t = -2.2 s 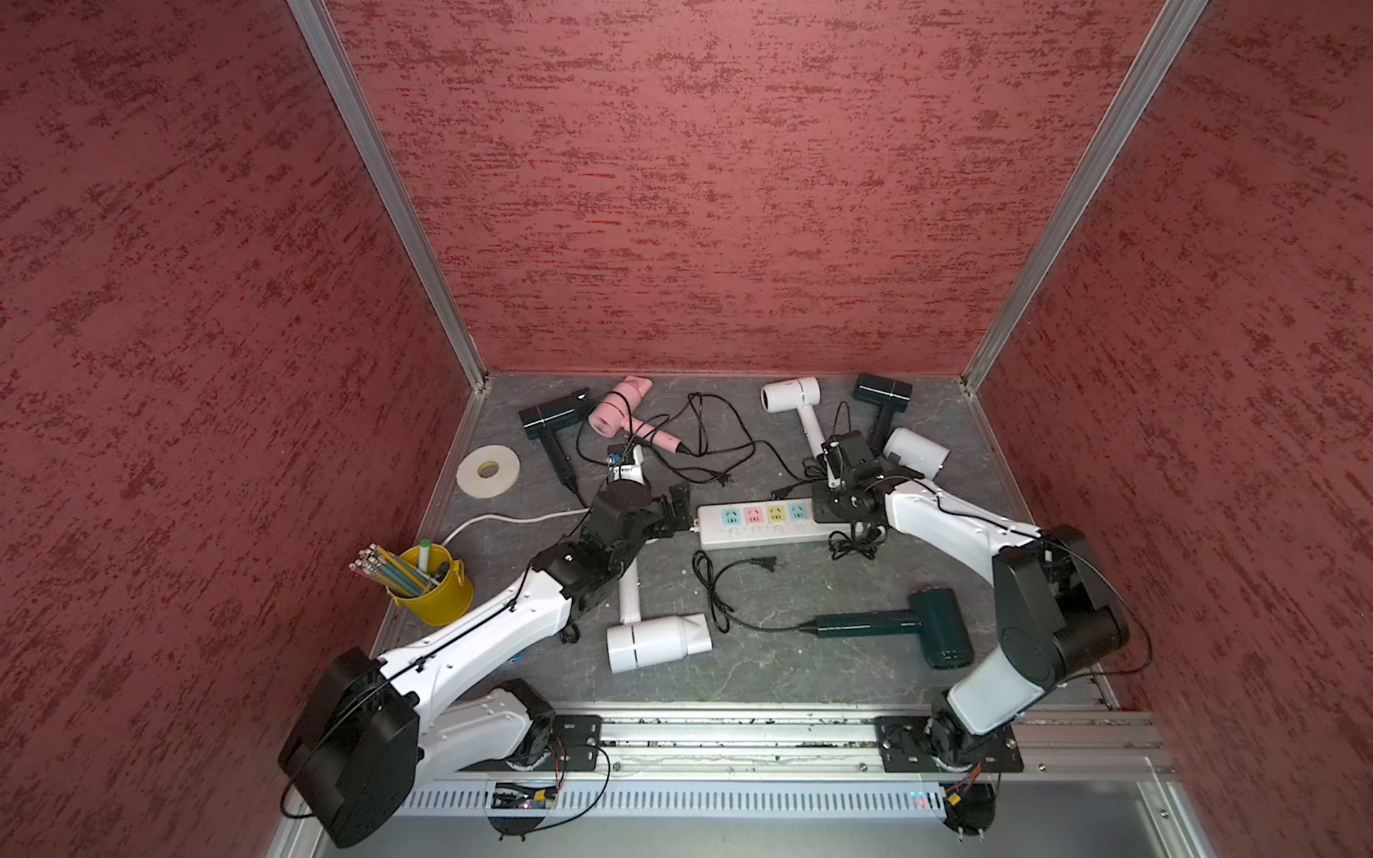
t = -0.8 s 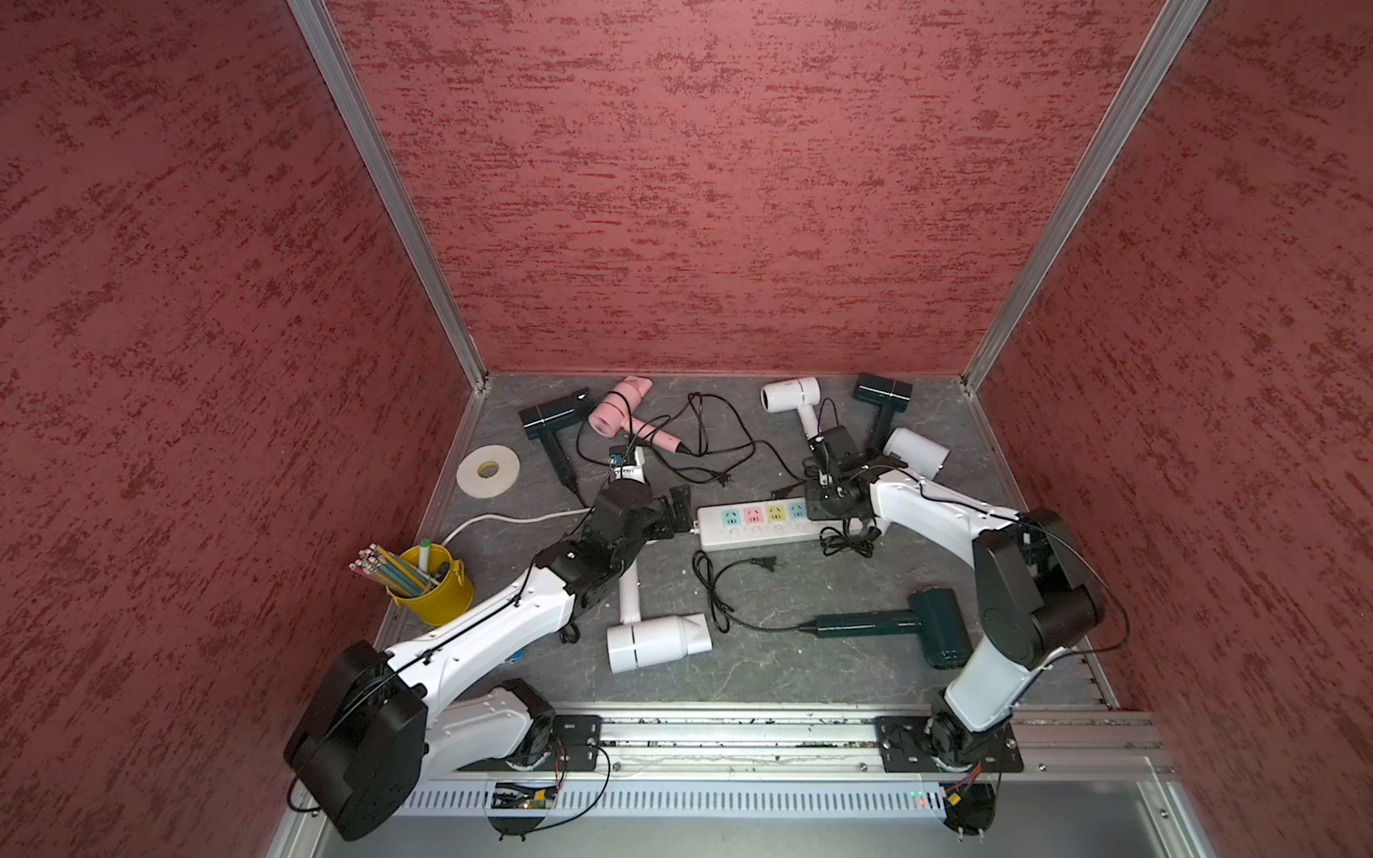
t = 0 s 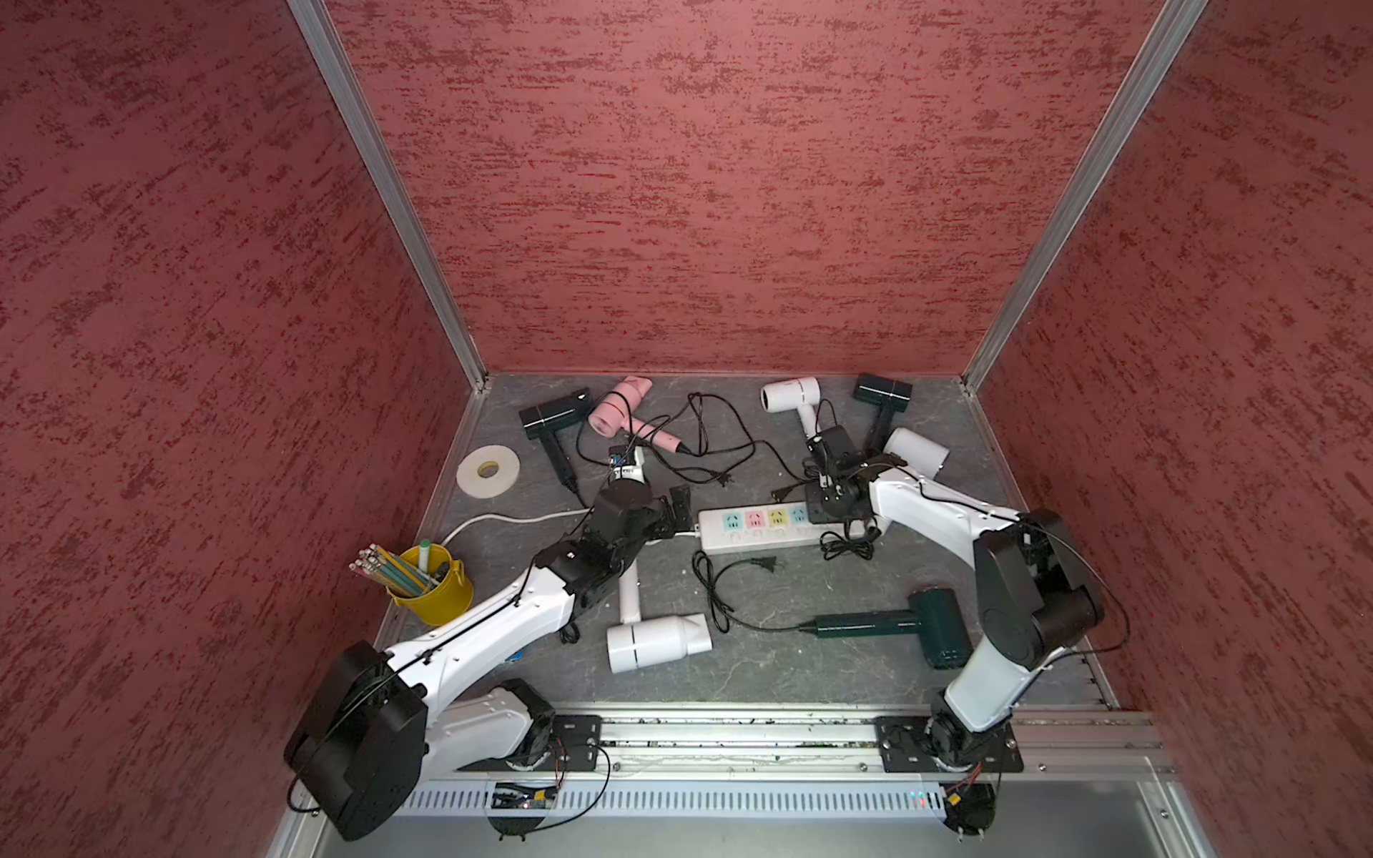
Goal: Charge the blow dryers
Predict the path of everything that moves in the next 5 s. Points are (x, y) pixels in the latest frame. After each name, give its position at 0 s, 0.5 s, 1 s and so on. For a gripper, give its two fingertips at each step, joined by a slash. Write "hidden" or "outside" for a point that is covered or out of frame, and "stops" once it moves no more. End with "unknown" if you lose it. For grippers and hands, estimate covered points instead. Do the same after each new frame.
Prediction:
robot's left gripper: (637, 494)/(687, 489) (637, 494)/(687, 489) (638, 495)/(688, 489) (638, 495)/(689, 489) (639, 495)/(689, 490) (639, 495)/(689, 489) (643, 489)/(692, 483) (659, 495)/(703, 487) (675, 491)/(716, 480) (679, 523)/(725, 515) (687, 536)/(731, 526)
robot's right gripper: (821, 510)/(828, 510) (821, 511)/(828, 511) (820, 513)/(826, 513) (819, 515)/(826, 515) (813, 518)/(832, 516) (794, 518)/(844, 516) (804, 491)/(853, 496) (822, 491)/(862, 496) (791, 535)/(820, 533) (821, 494)/(856, 499) (848, 490)/(879, 498)

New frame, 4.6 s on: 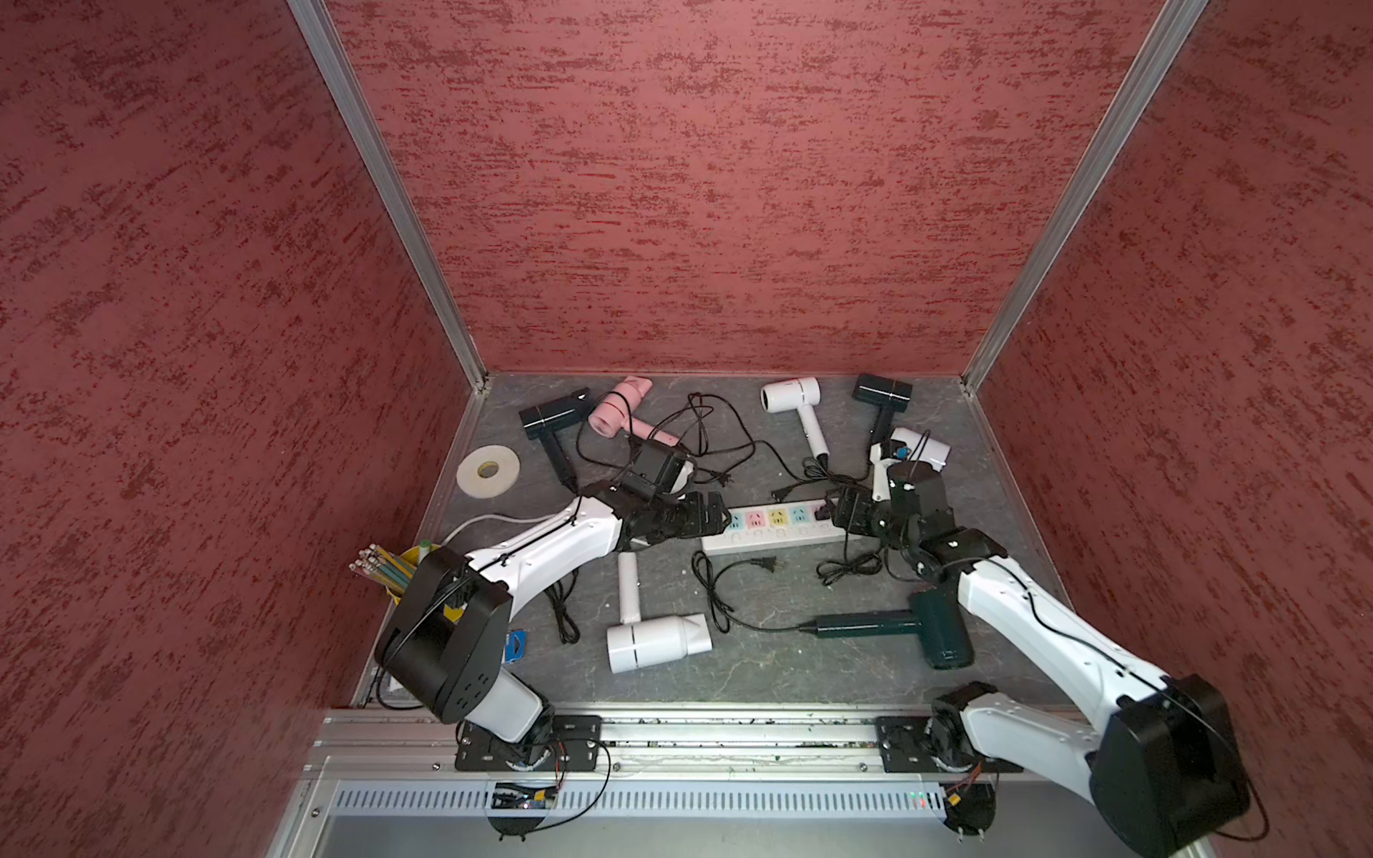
white power strip: (777, 526) (781, 523) (777, 526) (778, 524) (777, 521) (773, 515) (778, 517) (781, 517) (770, 519) (757, 541) (753, 545)
white blow dryer with copper end: (912, 465) (912, 465) (912, 465) (912, 465) (912, 465) (912, 465) (912, 465) (912, 465) (912, 465) (903, 474) (892, 489)
black plug: (822, 513) (824, 513) (822, 513) (822, 511) (820, 508) (818, 504) (823, 506) (824, 508) (811, 517) (785, 551) (777, 558)
robot's left gripper: (683, 526)/(728, 519) (690, 537)/(734, 527) (748, 510)/(784, 495) (729, 556)/(769, 538) (709, 545)/(746, 523) (698, 527)/(732, 502) (699, 540)/(733, 514) (711, 545)/(746, 520) (711, 534)/(744, 508) (695, 522)/(726, 493) (688, 520)/(720, 492)
robot's right gripper: (827, 495)/(863, 501) (845, 492)/(872, 497) (815, 497)/(836, 496) (828, 483)/(854, 486) (812, 498)/(837, 499) (812, 496)/(838, 498) (803, 489)/(847, 493) (817, 477)/(859, 486) (810, 501)/(843, 509) (771, 537)/(800, 537) (765, 540)/(799, 536)

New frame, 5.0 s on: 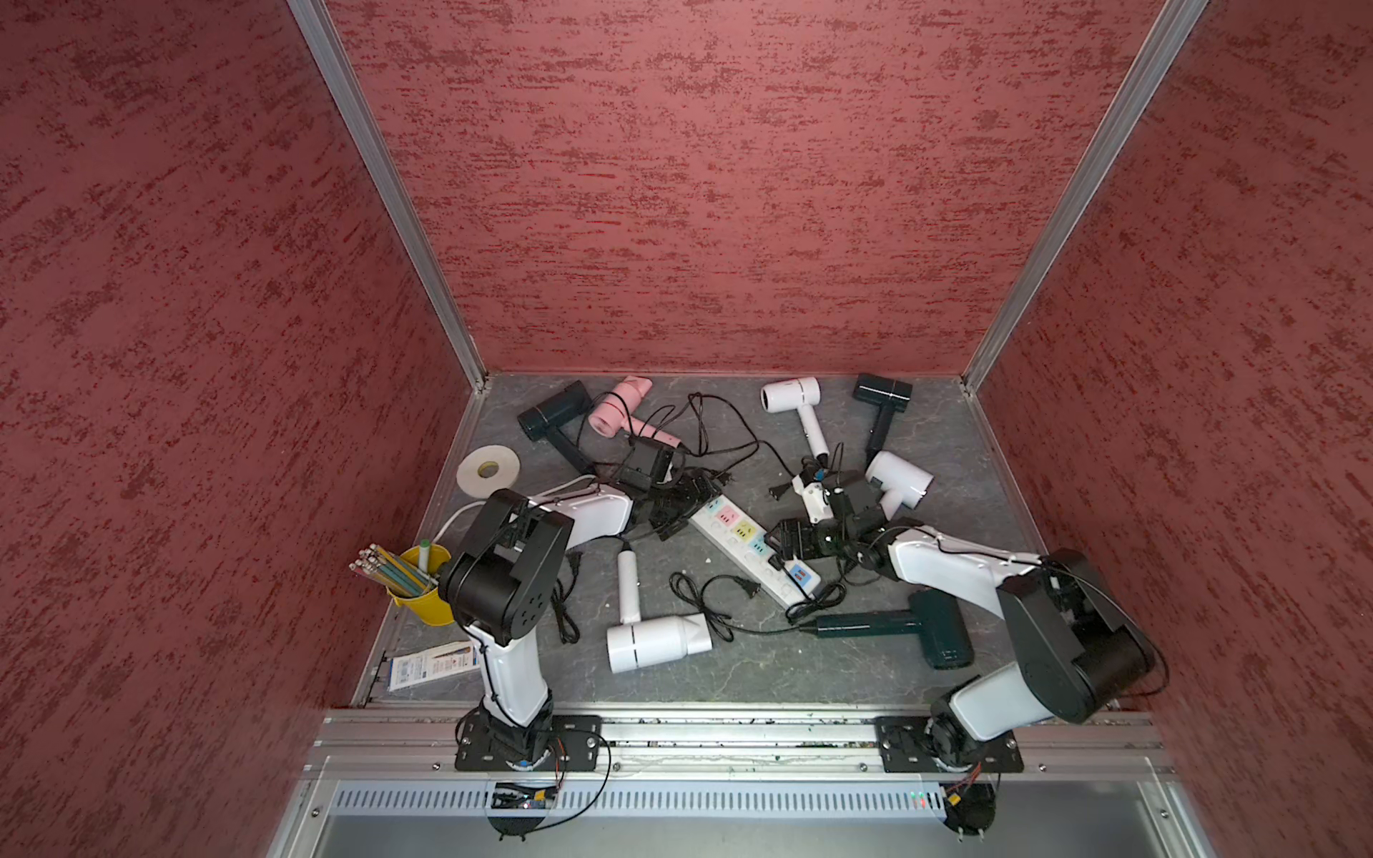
white power strip: (753, 545) (751, 543) (751, 543) (751, 543) (751, 543) (750, 544) (747, 550) (740, 555) (719, 554) (708, 555) (697, 557)
large white blow dryer: (652, 628) (652, 628) (652, 628) (652, 628) (652, 628) (652, 628) (652, 628) (650, 630) (638, 639) (629, 651) (621, 662)
black plug: (777, 558) (781, 556) (781, 556) (781, 556) (781, 556) (780, 556) (773, 561) (762, 565) (733, 569) (717, 572) (700, 575)
robot's left gripper: (688, 520)/(720, 492) (680, 518)/(718, 493) (673, 521)/(713, 497) (669, 517)/(708, 492) (665, 510)/(704, 485) (685, 524)/(725, 501) (686, 537)/(725, 513) (680, 521)/(715, 493) (671, 508)/(705, 480) (662, 503)/(699, 477) (669, 497)/(706, 473)
robot's right gripper: (765, 540)/(799, 536) (789, 537)/(824, 530) (785, 569)/(834, 560) (782, 560)/(822, 546) (781, 547)/(808, 530) (767, 548)/(805, 517) (731, 536)/(762, 515) (712, 542)/(739, 525) (695, 540)/(722, 526) stops

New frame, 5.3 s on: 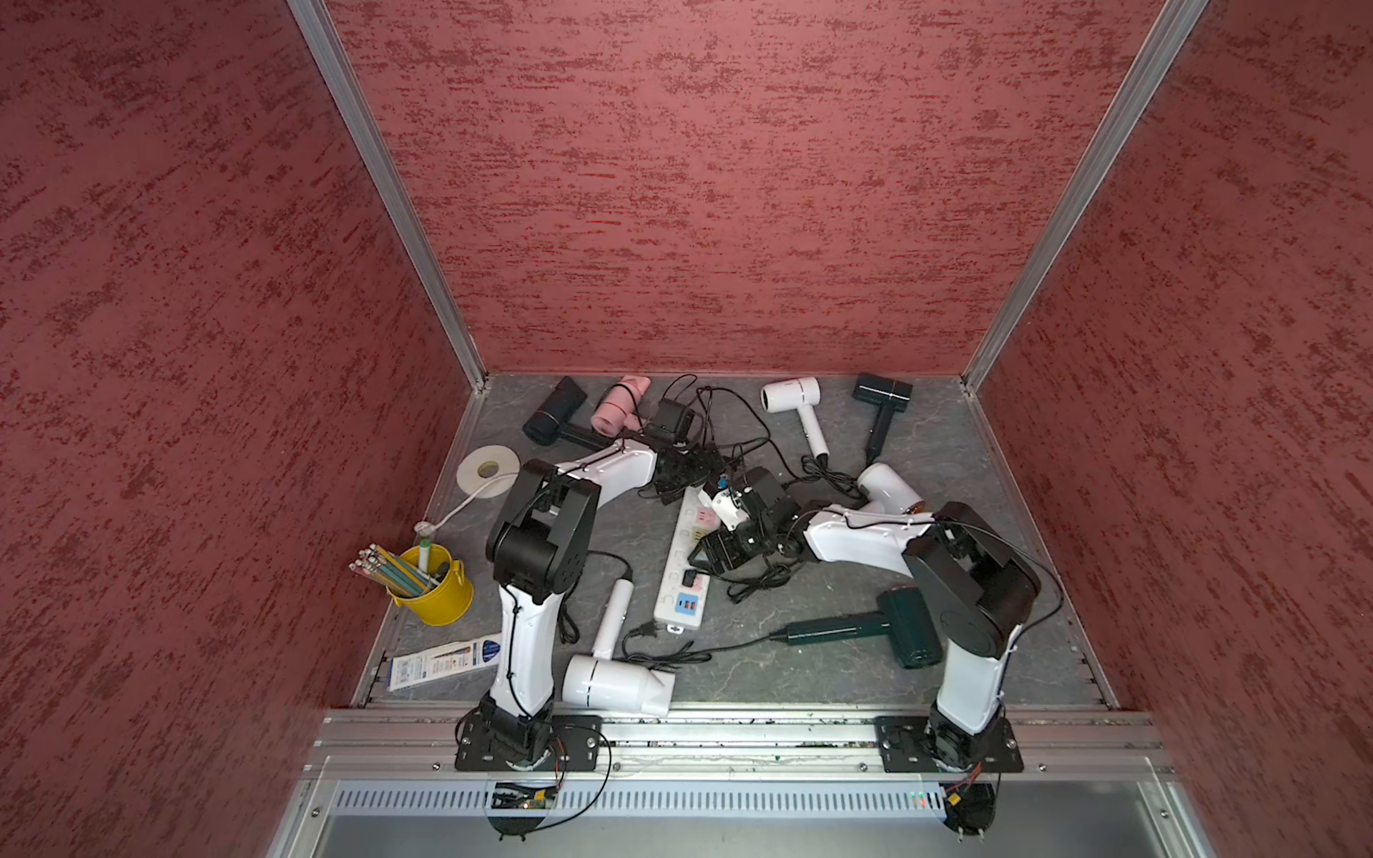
robot's left gripper: (688, 491)/(726, 469) (695, 485)/(734, 465) (692, 477)/(731, 457) (696, 472)/(733, 452) (705, 469)/(741, 449) (712, 470)/(750, 453) (713, 440)/(754, 425) (693, 460)/(739, 458) (675, 461)/(723, 462) stops
robot's right gripper: (689, 561)/(717, 545) (701, 517)/(738, 502) (732, 500)/(767, 498) (708, 535)/(734, 534) (688, 541)/(713, 540) (692, 533)/(719, 532) (725, 493)/(768, 489) (795, 459)/(834, 464) (809, 428)/(839, 437) (777, 452)/(801, 459) (768, 457)/(791, 468)

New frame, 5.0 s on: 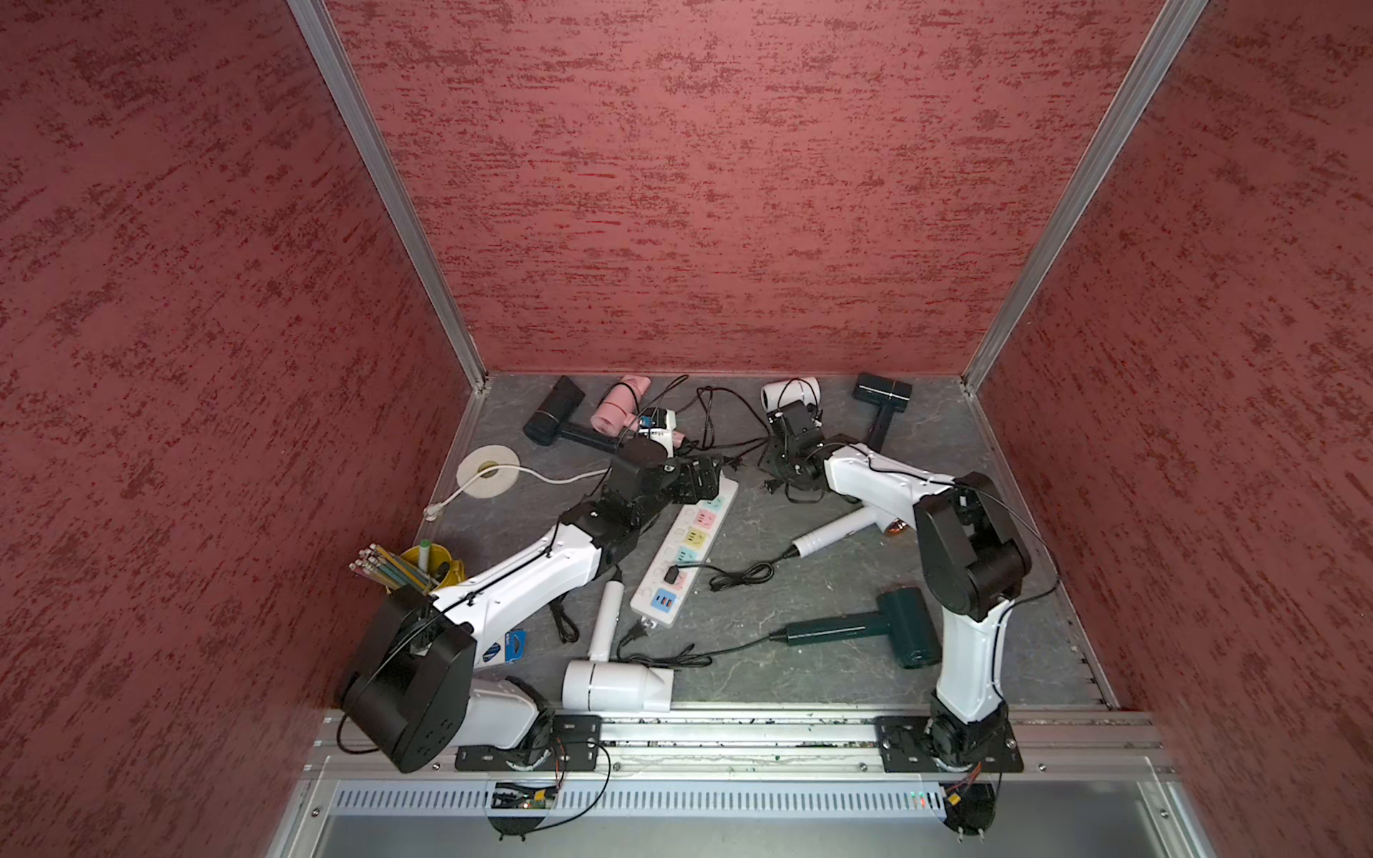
robot's right gripper: (768, 457)/(791, 468) (766, 458)/(792, 466) (776, 479)/(800, 462) (788, 473)/(802, 451) (793, 479)/(799, 459) (786, 478)/(787, 461) (785, 486)/(785, 467) (782, 491)/(782, 469) (782, 492)/(781, 468) (778, 506)/(776, 486) (775, 505)/(774, 495)

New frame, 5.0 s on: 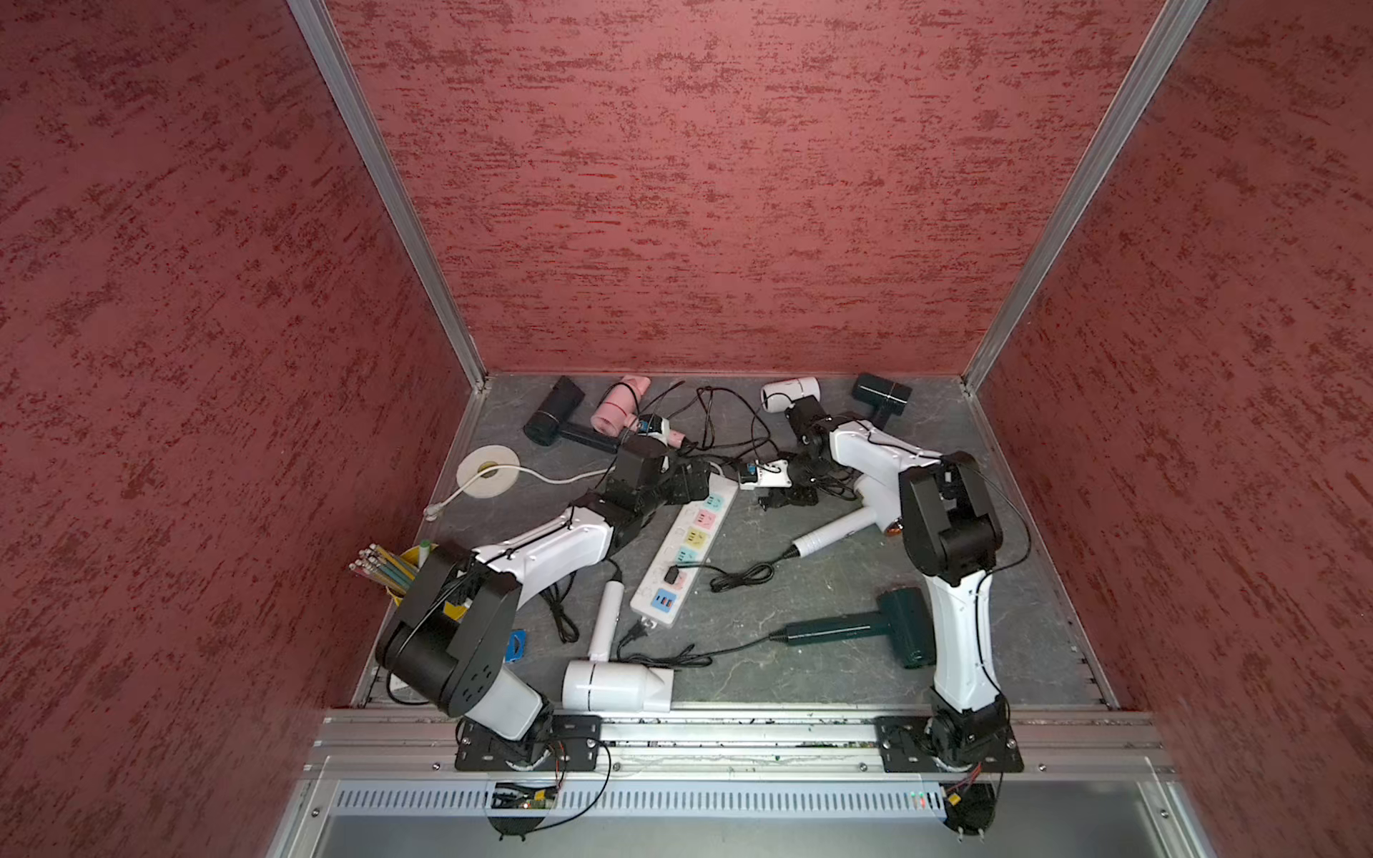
robot's left gripper: (662, 470)/(708, 467) (658, 474)/(701, 466) (663, 477)/(696, 459) (675, 491)/(708, 475) (686, 495)/(715, 481) (697, 495)/(717, 486) stops
robot's right gripper: (775, 505)/(774, 495) (773, 507)/(773, 502) (762, 504)/(764, 500) (751, 511)/(754, 507) (752, 526)/(755, 522) stops

